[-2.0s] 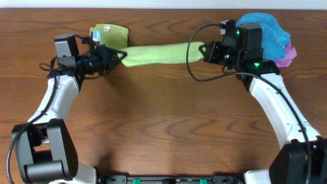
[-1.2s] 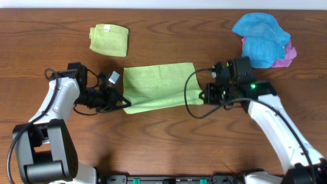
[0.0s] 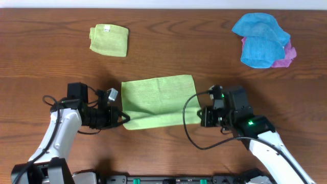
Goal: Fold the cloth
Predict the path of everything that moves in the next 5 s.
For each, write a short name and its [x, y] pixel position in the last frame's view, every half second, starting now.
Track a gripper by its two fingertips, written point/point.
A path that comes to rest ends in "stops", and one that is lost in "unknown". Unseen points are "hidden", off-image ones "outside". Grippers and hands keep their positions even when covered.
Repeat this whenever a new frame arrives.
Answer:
green cloth: [159, 102] [157, 95] [155, 91] stops
robot's left gripper: [129, 118]/[129, 118] [125, 102]/[125, 101] [122, 86]/[122, 86] [123, 84]/[124, 84] [124, 84]/[124, 84] [119, 86]/[127, 82] [116, 82]/[124, 78] [128, 85]/[128, 85] [127, 89]/[127, 89] [127, 89]/[127, 89] [130, 92]/[130, 92]
robot's right gripper: [198, 112]/[198, 112] [192, 94]/[192, 94] [191, 86]/[191, 86] [189, 84]/[189, 84] [188, 79]/[188, 79] [186, 80]/[193, 81] [191, 85]/[200, 87] [197, 87]/[206, 92] [196, 92]/[203, 98] [192, 90]/[198, 97] [185, 86]/[190, 93]

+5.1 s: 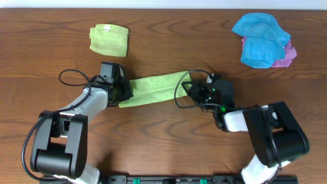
green cloth: [155, 89] [154, 88] [153, 88] [152, 88] [148, 88] [141, 89] [137, 91] [136, 91] stops
robot's left gripper: [129, 92]/[130, 92] [129, 94]/[129, 94] [129, 94]/[129, 94] [129, 94]/[129, 94] [129, 93]/[129, 93] [129, 92]/[129, 92] [128, 85]/[128, 85] [107, 75]/[107, 75] [101, 74]/[101, 74] [99, 71]/[99, 71] [99, 71]/[99, 71]
robot's right gripper: [183, 83]/[188, 90] [183, 79]/[188, 84] [184, 76]/[188, 79] [181, 71]/[181, 71] [166, 68]/[166, 68] [139, 78]/[139, 78] [134, 86]/[134, 86] [134, 85]/[134, 85] [125, 82]/[125, 82] [127, 87]/[127, 87] [117, 91]/[120, 90]

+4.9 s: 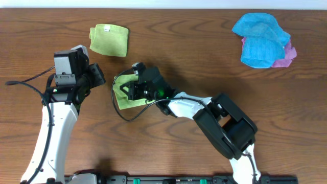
robot's left gripper: [99, 71]/[99, 71] [96, 71]/[96, 71] [84, 74]/[90, 71] [79, 80]/[100, 71] [88, 84]/[107, 75] [104, 100]/[120, 90] [111, 112]/[123, 100] [112, 116]/[121, 102] [116, 109]/[125, 96] [120, 102]/[129, 90] [128, 98]/[131, 93]
robot's right gripper: [120, 88]/[121, 88] [112, 97]/[117, 96] [121, 88]/[129, 87] [148, 82]/[166, 75] [190, 94]/[212, 86] [207, 119]/[229, 115] [207, 121]/[228, 120] stops

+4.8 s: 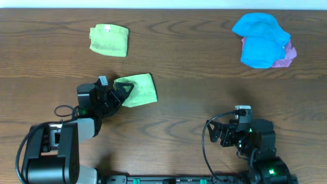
green cloth: [135, 90] [138, 90] [138, 66] [131, 29] [117, 17] [111, 20] [112, 22] [113, 27] [110, 30] stops
robot's left gripper: [125, 98]/[133, 87] [130, 97]/[130, 97] [133, 63]/[134, 63] [123, 14]/[124, 14] [109, 15]/[109, 14] [105, 19]/[105, 19] [105, 19]/[105, 19] [108, 29]/[108, 29] [99, 31]/[100, 31] [100, 36]/[101, 32] [90, 40]/[92, 30]

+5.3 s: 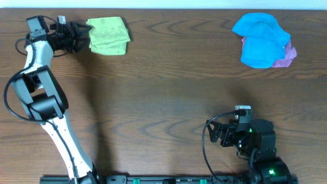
robot's left gripper: [88, 38]/[90, 28] [88, 20]/[88, 20] [112, 20]/[112, 19] [104, 25]/[105, 25] [107, 36]/[107, 35] [105, 33]/[105, 33] [89, 30]/[109, 21] [87, 37]/[108, 28] [67, 42]/[94, 35] [69, 37]/[98, 33] [73, 54]/[102, 51]

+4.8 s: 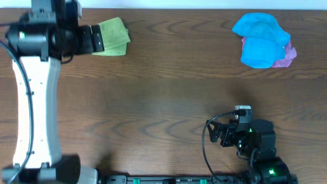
robot's left gripper: [73, 46]/[102, 43] [76, 76]/[104, 73] [83, 110]/[109, 109] [88, 123]/[112, 122] [89, 131]/[113, 132] stops
robot's right gripper: [207, 122]/[228, 121] [207, 122]/[228, 121] [207, 122]/[228, 121] [207, 122]/[228, 121] [207, 122]/[228, 121] [207, 122]/[228, 121] [207, 122]/[228, 121] [209, 124]/[230, 124] [220, 125]/[244, 125] [231, 124]/[257, 125] [231, 124]/[258, 125]

